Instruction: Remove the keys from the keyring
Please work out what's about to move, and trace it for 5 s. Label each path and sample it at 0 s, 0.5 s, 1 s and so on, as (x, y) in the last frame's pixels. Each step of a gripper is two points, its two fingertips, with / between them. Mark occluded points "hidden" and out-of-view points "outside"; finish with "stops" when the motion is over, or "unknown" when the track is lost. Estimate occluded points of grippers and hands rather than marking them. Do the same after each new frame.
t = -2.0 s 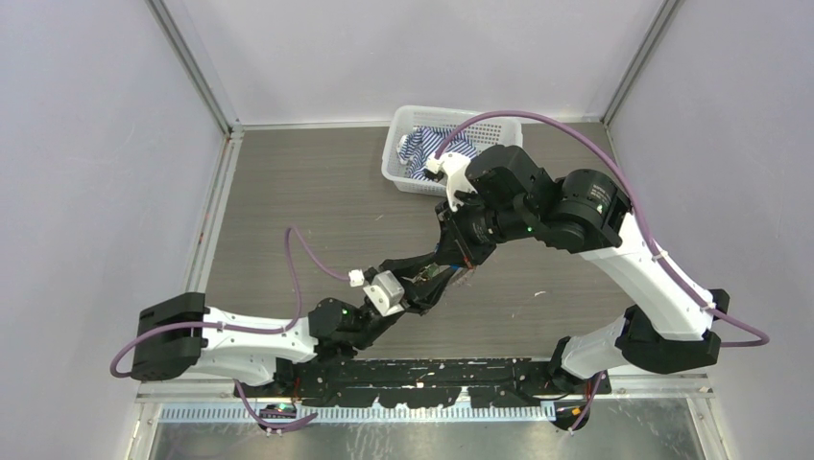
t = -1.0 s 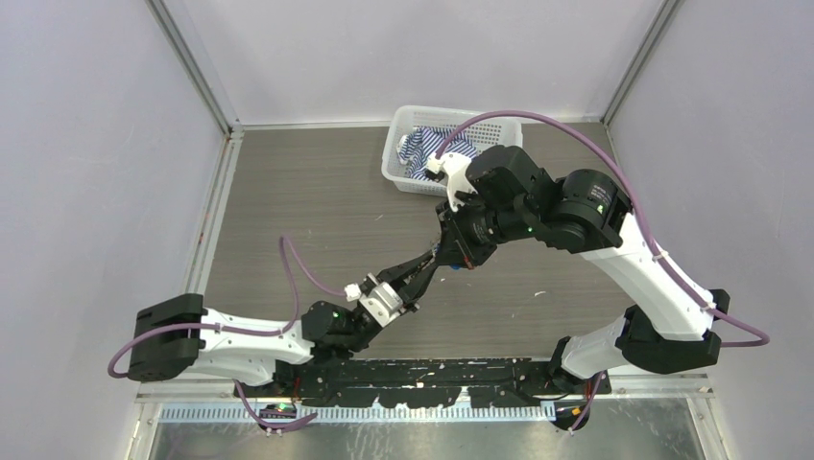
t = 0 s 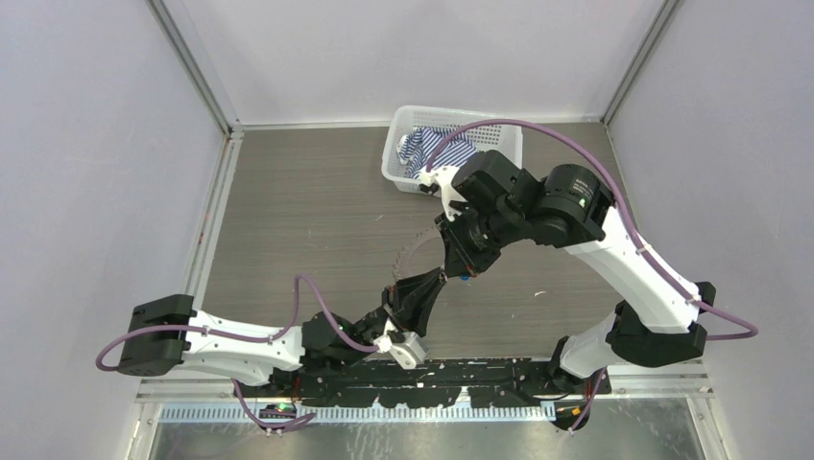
robot's left gripper: (444, 271)/(447, 276) (444, 274)/(447, 278) (442, 273)/(446, 278) (442, 275)/(445, 279) (442, 278)/(445, 282) (433, 269)/(437, 273) (425, 261)/(429, 265) (414, 247)/(419, 251) (419, 249)/(423, 253) stops
robot's right gripper: (450, 270)/(451, 269) (449, 272)/(449, 272) (447, 272)/(447, 272) (447, 275)/(447, 274) (449, 279)/(449, 278) (447, 271)/(448, 271) (445, 265)/(445, 265) (434, 261)/(435, 261) (428, 264)/(429, 263) (427, 275)/(428, 275) (431, 271)/(431, 271)

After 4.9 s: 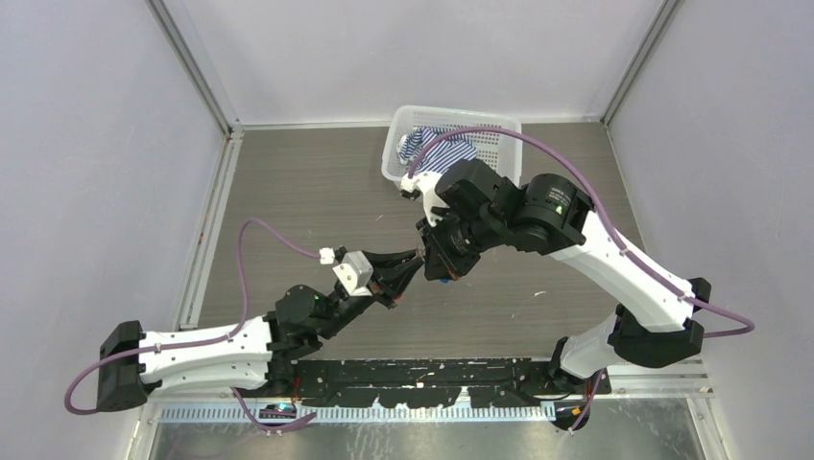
large metal keyring with colored keys: (421, 266) (447, 285) (440, 285) (440, 300) (443, 323) (440, 313) (440, 309) (441, 324) (445, 318) stops
robot's left gripper: (421, 250)/(425, 254) (429, 254)/(441, 271) (436, 256)/(448, 278) (429, 282)/(439, 304) (431, 286)/(440, 310) (423, 276)/(436, 300) (428, 284)/(437, 312) (436, 286)/(445, 315) (444, 289)/(452, 319) (448, 293)/(454, 320) (451, 302)/(454, 317)
robot's right gripper: (430, 275)/(430, 274) (438, 264)/(438, 264) (441, 276)/(441, 276) (440, 298)/(441, 297) (438, 307)/(438, 306) (436, 299)/(437, 299) (437, 298)/(437, 297) (439, 306)/(439, 305) stops

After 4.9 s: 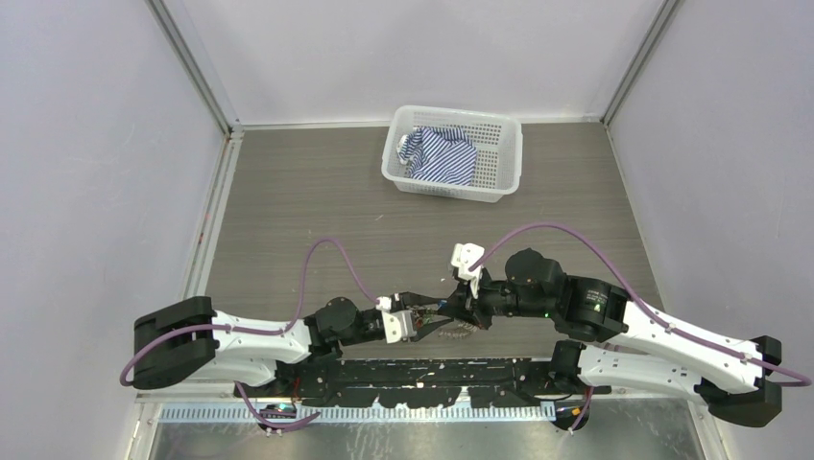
large metal keyring with colored keys: (448, 324) (444, 309) (438, 308) (435, 305) (437, 305) (440, 309) (447, 315) (448, 327) stops
robot's left gripper: (450, 301)/(454, 318) (450, 300)/(451, 305) (446, 295)/(447, 299) (440, 290)/(442, 294) (442, 290)/(444, 294) (440, 283)/(450, 306) (441, 284)/(449, 303) (443, 294)/(450, 316) (437, 287)/(447, 317) stops

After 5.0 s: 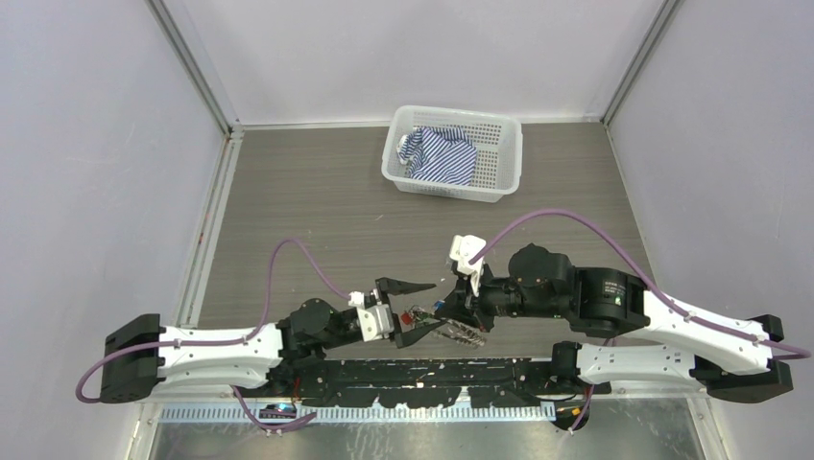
large metal keyring with colored keys: (450, 327) (447, 327) (444, 328) (450, 332) (455, 336) (459, 326) (464, 316) (471, 310) (475, 305) stops
robot's left gripper: (436, 286)/(446, 320) (440, 291)/(447, 327) (444, 296)/(449, 331) (438, 293)/(442, 328) (431, 270)/(435, 296) (446, 266)/(442, 289) (453, 276)/(445, 298) (463, 281)/(456, 296) stops
robot's right gripper: (437, 309)/(437, 309) (439, 312)/(439, 311) (439, 316)/(439, 315) (443, 317)/(444, 317) (451, 318)/(452, 317) (459, 308)/(459, 307) (460, 301)/(460, 301) (464, 298)/(464, 297) (464, 291)/(464, 290) stops

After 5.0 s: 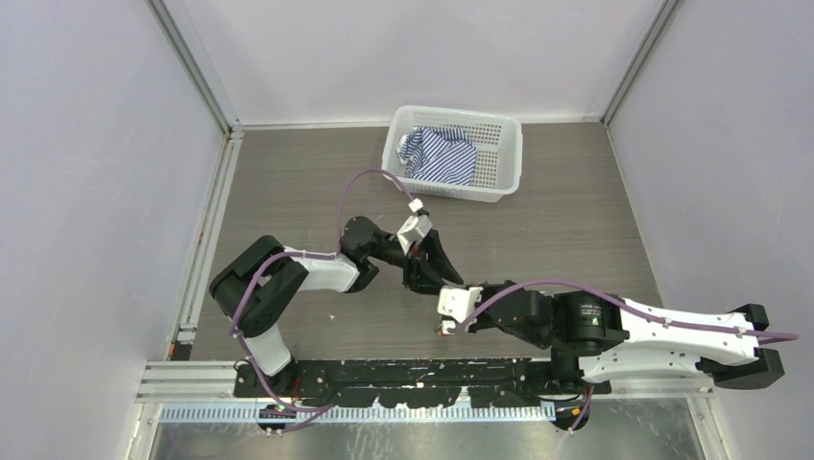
robot's left gripper: (464, 284)/(457, 295) (465, 289)/(460, 298) (466, 293)/(462, 300) (466, 296)/(465, 297) (465, 290)/(465, 291) (462, 280)/(461, 280) (464, 275)/(464, 279) (464, 273)/(464, 284) (469, 272)/(468, 287) (474, 280)/(472, 294) (474, 283)/(471, 299)

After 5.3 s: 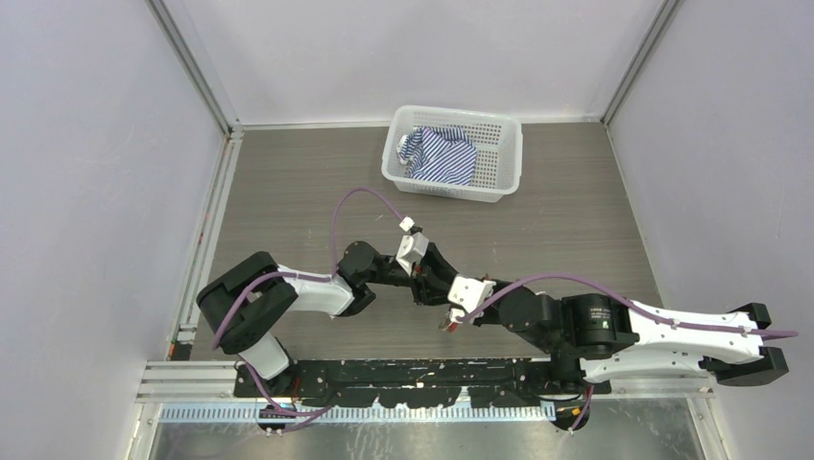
robot's left gripper: (473, 286)/(471, 298) (472, 293)/(471, 297) (474, 287)/(474, 288) (470, 283)/(470, 285) (466, 282)/(466, 283) (463, 283)/(464, 284) (463, 294)/(463, 295) stops
robot's right gripper: (474, 280)/(474, 280) (476, 281)/(476, 280) (478, 280)/(478, 279) (482, 282)/(482, 281) (483, 287)/(483, 286) (480, 291)/(480, 290) (477, 295)/(477, 295) (467, 297)/(467, 297) stops

